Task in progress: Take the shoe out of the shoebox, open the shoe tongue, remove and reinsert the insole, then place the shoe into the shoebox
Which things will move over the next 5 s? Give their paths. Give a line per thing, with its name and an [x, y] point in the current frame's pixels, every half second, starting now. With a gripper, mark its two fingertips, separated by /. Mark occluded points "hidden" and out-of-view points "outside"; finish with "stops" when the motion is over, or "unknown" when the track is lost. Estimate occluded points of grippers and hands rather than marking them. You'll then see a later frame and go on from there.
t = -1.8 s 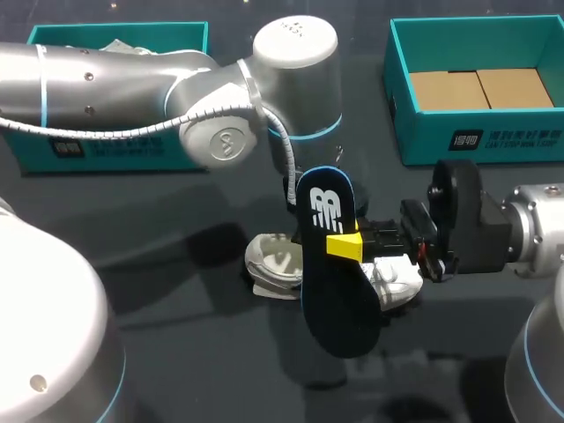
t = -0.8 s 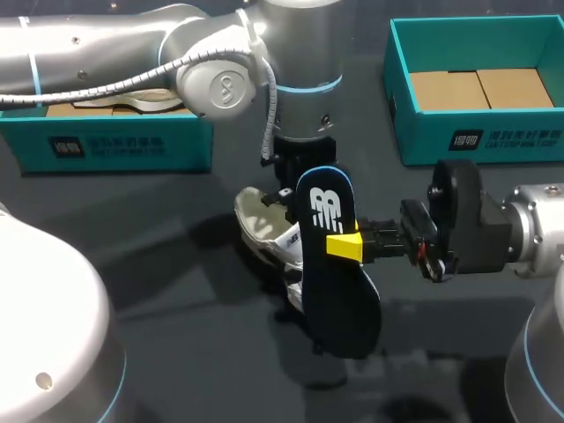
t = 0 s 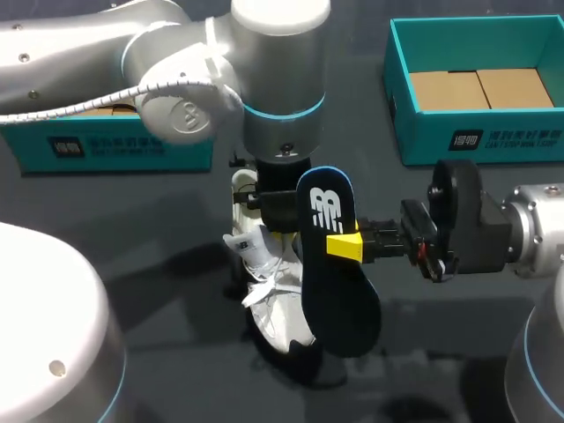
white sneaker: [274, 264] [272, 271] [281, 274] [289, 277] [291, 278] stops
black and blue insole: [336, 263] [336, 263] [336, 263] [336, 263] [336, 263] [336, 263] [336, 263] [336, 263] [341, 259] [359, 241] [365, 225]
robot's left gripper: [284, 238]/[282, 238] [284, 244]/[282, 244] [291, 250]/[289, 250] [302, 254]/[300, 254] [321, 258]/[304, 257] [352, 224]/[302, 231] [332, 207]/[282, 222] [339, 169]/[294, 195] [314, 131]/[279, 170] [288, 118]/[266, 162] [278, 123]/[268, 167]
robot's right gripper: [325, 246]/[324, 243] [325, 246]/[324, 243] [325, 246]/[324, 243] [325, 246]/[324, 243] [325, 246]/[324, 243] [325, 246]/[324, 243] [325, 246]/[324, 243] [325, 246]/[324, 243] [325, 246]/[324, 243] [362, 209]/[361, 208] [357, 194]/[356, 193]

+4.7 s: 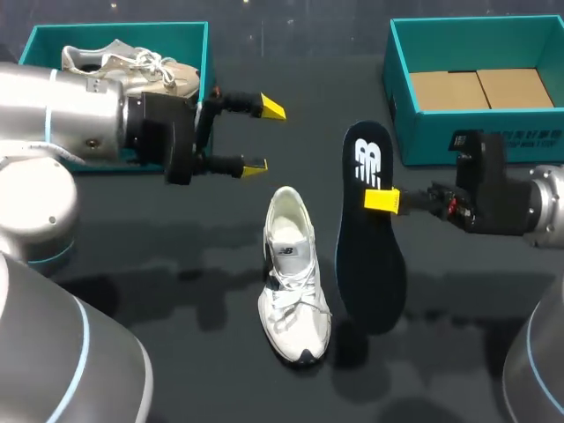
black and blue insole: [369, 231] [362, 220] [359, 199] [353, 185] [343, 179] [333, 173] [327, 169] [325, 167] [325, 168] [320, 166] [297, 167]
robot's left gripper: [282, 119]/[267, 164] [278, 130]/[270, 171] [269, 133]/[267, 175] [288, 149]/[283, 191] [297, 146]/[291, 188] [306, 150]/[298, 188] [317, 150]/[310, 178] [323, 153]/[319, 169] [326, 157]/[323, 168] [323, 164]/[322, 166] [301, 161]/[300, 164]
robot's right gripper: [364, 200]/[363, 199] [356, 187]/[355, 187] [352, 154]/[351, 154] [335, 146]/[334, 147] [327, 144]/[326, 146] [319, 133]/[319, 136] [311, 131]/[311, 133] [309, 130]/[309, 132] [309, 131]/[309, 134] [310, 133]/[310, 135] [326, 129]/[321, 157]

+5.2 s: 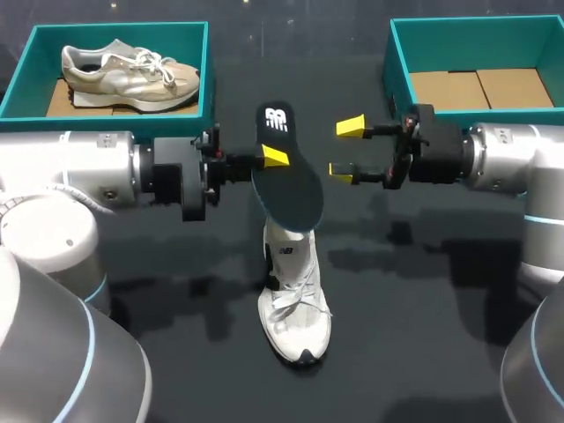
black and blue insole: [285, 169] [268, 167] [260, 160] [268, 149] [279, 138] [278, 124] [275, 127] [278, 133] [280, 139] [283, 146] [288, 151]
robot's left gripper: [288, 163]/[287, 166] [261, 168]/[261, 171] [258, 164]/[257, 168] [267, 154]/[266, 157] [276, 147]/[276, 149] [277, 132]/[277, 133] [279, 129]/[279, 130] [281, 127]/[282, 126] [283, 128]/[283, 125] [284, 133]/[284, 131] [293, 139]/[293, 137]
robot's right gripper: [335, 131]/[329, 166] [347, 135]/[340, 170] [347, 135]/[341, 170] [347, 135]/[341, 170] [347, 135]/[341, 170] [347, 135]/[341, 170] [347, 135]/[341, 170] [347, 135]/[341, 170] [347, 135]/[342, 169] [346, 117]/[354, 155] [341, 102]/[364, 142]

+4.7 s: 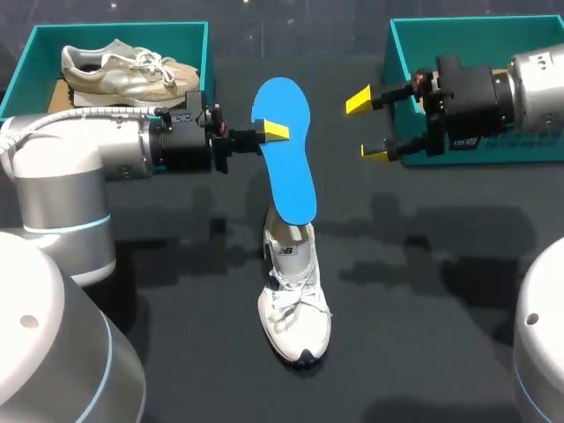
robot's right gripper: [346, 111]/[359, 149] [332, 94]/[362, 135] [304, 83]/[351, 120] [264, 95]/[325, 119] [246, 120]/[312, 128] [223, 127]/[290, 133] [242, 131]/[308, 143] [272, 135]/[335, 154] [297, 139]/[353, 165] [311, 148]/[358, 180] [320, 150]/[354, 187]

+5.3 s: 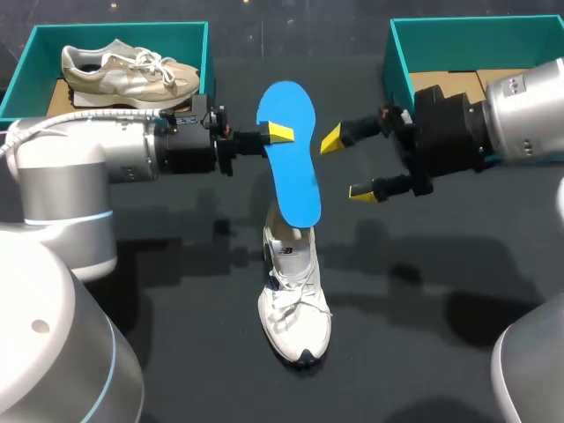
black and blue insole: [290, 152] [277, 134] [267, 110] [259, 96] [250, 100] [246, 114] [247, 125] [250, 130] [253, 131] [262, 136] [274, 140]
robot's left gripper: [293, 139]/[293, 136] [281, 126]/[280, 125] [270, 112]/[269, 112] [266, 105]/[266, 107] [254, 113]/[254, 116] [251, 117]/[251, 121] [251, 127]/[251, 130] [256, 127]/[257, 130] [256, 127]/[257, 130] [262, 131]/[262, 133] [279, 140]/[279, 142]
robot's right gripper: [321, 150]/[347, 190] [326, 154]/[337, 195] [327, 156]/[332, 197] [327, 156]/[331, 198] [328, 152]/[332, 195] [328, 152]/[332, 194] [328, 152]/[332, 195] [328, 152]/[332, 194] [328, 152]/[332, 194] [327, 153]/[331, 194] [312, 145]/[318, 183]

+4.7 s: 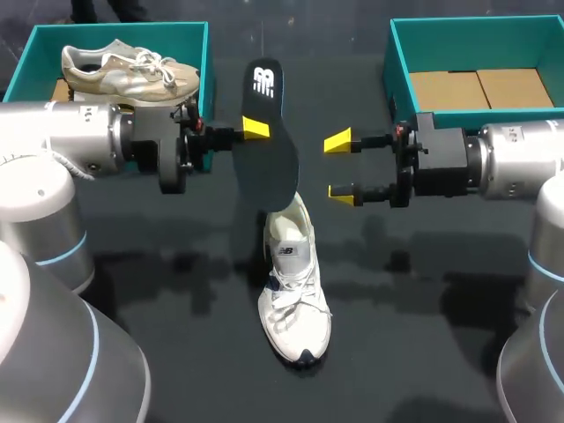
black and blue insole: [265, 138] [280, 141] [288, 138] [292, 138] [293, 140] [300, 138] [305, 133] [308, 131] stops
robot's left gripper: [268, 135]/[268, 137] [284, 137]/[284, 139] [292, 134]/[292, 136] [295, 134]/[295, 136] [296, 136]/[296, 138] [268, 135]/[264, 160] [252, 122]/[244, 164] [236, 126]/[222, 176] [237, 135]/[217, 186] [230, 160]/[211, 209] [228, 175]/[213, 223]
robot's right gripper: [323, 149]/[327, 189] [307, 146]/[312, 178] [292, 153]/[295, 169] [284, 155]/[287, 166] [285, 157]/[285, 159] [292, 156]/[292, 158] [297, 153]/[298, 155] [303, 150]/[304, 152] [303, 151]/[303, 152] [298, 160]/[299, 161] [295, 158]/[296, 158]

